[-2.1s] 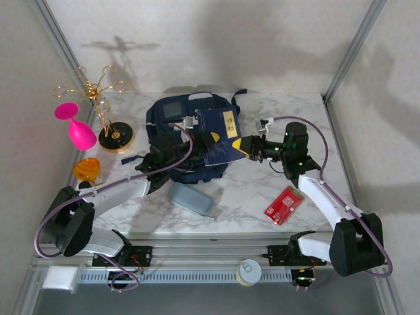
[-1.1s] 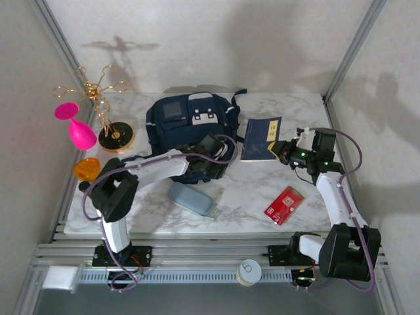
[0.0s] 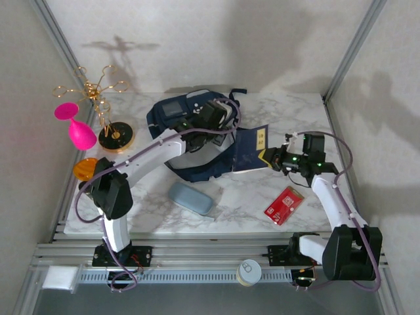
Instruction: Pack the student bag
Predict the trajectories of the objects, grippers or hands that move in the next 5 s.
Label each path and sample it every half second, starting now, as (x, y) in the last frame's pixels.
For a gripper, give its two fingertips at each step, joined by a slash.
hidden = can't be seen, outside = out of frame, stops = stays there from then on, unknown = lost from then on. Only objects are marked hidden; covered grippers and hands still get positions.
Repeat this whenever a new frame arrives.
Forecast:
navy backpack: (194, 135) (195, 137) (196, 138) (196, 138) (197, 137) (204, 135) (209, 133) (210, 131) (212, 126) (216, 125) (225, 125)
blue book with yellow label: (251, 149) (221, 144) (207, 137) (205, 137) (201, 131) hidden hidden hidden hidden hidden hidden
robot's left gripper: (220, 129)/(220, 129) (218, 116)/(218, 116) (214, 110)/(214, 110) (217, 111)/(217, 111) (221, 109)/(221, 109) (244, 116)/(245, 116) (196, 111)/(207, 106) (157, 149)/(166, 141) (172, 148)/(176, 141) (181, 144)/(181, 144) (196, 146)/(196, 146)
robot's right gripper: (259, 156)/(260, 157) (219, 149)/(219, 149) (217, 140)/(226, 144) (222, 157)/(223, 157) (218, 139)/(220, 139) (259, 136)/(268, 140) (228, 154)/(241, 157) (226, 157)/(237, 160) (233, 149)/(246, 151) (215, 166)/(230, 167) (202, 166)/(213, 167)

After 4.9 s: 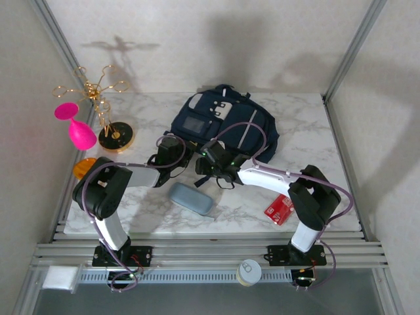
navy backpack: (225, 125) (226, 125) (226, 125) (226, 125) (222, 128) (219, 130) (215, 130) (210, 131) (206, 131) stops
robot's left gripper: (195, 146)/(195, 146) (196, 146)/(196, 146) (196, 145)/(196, 145) (195, 145)/(195, 145) (183, 139)/(183, 139) (181, 152)/(186, 142) (205, 165)/(206, 157) (200, 157)/(200, 157) (178, 147)/(180, 141) (197, 171)/(200, 159) (202, 163)/(202, 163)
robot's right gripper: (200, 167)/(212, 168) (208, 162)/(215, 163) (208, 160)/(215, 160) (212, 160)/(213, 160) (218, 173)/(219, 173) (211, 172)/(211, 172) (210, 173)/(211, 173) (214, 172)/(214, 172) stops

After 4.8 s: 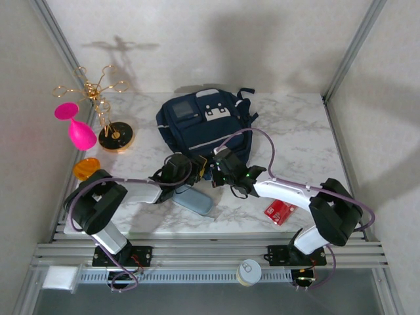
navy backpack: (205, 131) (200, 133) (200, 134) (199, 135) (199, 135) (196, 134) (191, 133) stops
robot's left gripper: (203, 167)/(205, 161) (176, 154)/(176, 154) (174, 160)/(179, 149) (204, 165)/(207, 156) (209, 165)/(210, 159) (203, 161)/(203, 161) (174, 160)/(174, 160) (171, 162)/(174, 158) (177, 150)/(183, 145) (178, 154)/(185, 148) (178, 158)/(184, 153)
robot's right gripper: (214, 173)/(214, 172) (230, 171)/(230, 171) (221, 171)/(221, 171) (220, 171)/(221, 171) (220, 171)/(220, 171) (223, 168)/(223, 168) (228, 155)/(229, 155) (228, 151)/(230, 151) (220, 134)/(232, 136) (220, 124)/(232, 129) (218, 122)/(225, 124)

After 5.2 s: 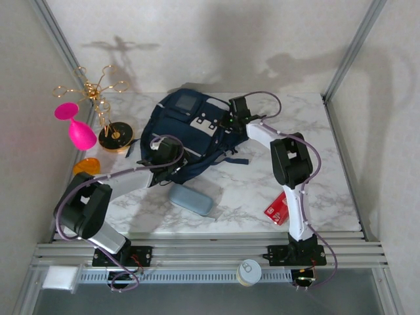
navy backpack: (189, 133) (209, 132) (218, 134) (215, 136) stops
robot's left gripper: (179, 160)/(185, 155) (183, 148)/(189, 144) (183, 133)/(191, 129) (213, 150)/(223, 152) (211, 143)/(221, 143) (209, 144)/(220, 144) (192, 150)/(202, 147) (186, 152)/(196, 148) (186, 152)/(196, 149) (189, 152)/(199, 148) (207, 143)/(218, 141)
robot's right gripper: (224, 122)/(224, 122) (243, 130)/(244, 130) (245, 142)/(246, 142) (242, 140)/(242, 140) (238, 136)/(238, 136) (236, 129)/(236, 130) (220, 136)/(230, 141) (220, 152)/(231, 145) (222, 154)/(229, 143) (225, 142)/(225, 142) (224, 140)/(224, 140)

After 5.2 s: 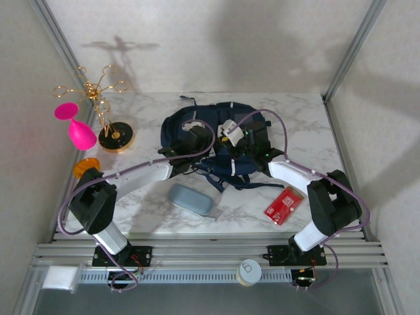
robot's left gripper: (205, 145)/(216, 142) (206, 144)/(217, 141) (190, 150)/(201, 146) (209, 152)/(219, 151) (213, 149)/(218, 148) (211, 148)/(211, 148) (199, 152)/(200, 152) (202, 152)/(202, 152) (194, 150)/(194, 150) stops
robot's right gripper: (224, 138)/(224, 138) (225, 136)/(225, 136) (224, 134)/(225, 134) (224, 134)/(224, 134) (224, 134)/(224, 133) (225, 133)/(225, 132) (225, 133)/(225, 133) (225, 132)/(226, 132) (229, 131)/(229, 131) (229, 132)/(236, 129) (223, 160)/(231, 163)

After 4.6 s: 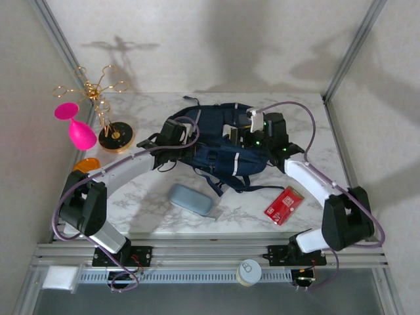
navy backpack: (217, 138) (217, 138) (220, 131) (222, 127) stops
robot's left gripper: (192, 150)/(192, 150) (194, 152)/(194, 152) (222, 157)/(222, 157) (205, 146)/(205, 146) (195, 146)/(197, 146) (194, 156)/(195, 156) (195, 156)/(197, 155) (194, 151)/(197, 150) (199, 142)/(206, 139) (202, 144)/(210, 141) (204, 152)/(209, 151)
robot's right gripper: (231, 132)/(239, 130) (228, 158)/(235, 161) (249, 128)/(257, 133) (220, 140)/(229, 150) (221, 131)/(229, 141) (220, 130)/(228, 140) (216, 130)/(223, 138) (217, 136)/(219, 138) (219, 134)/(219, 134) (218, 128)/(218, 129) (221, 132)/(222, 132)

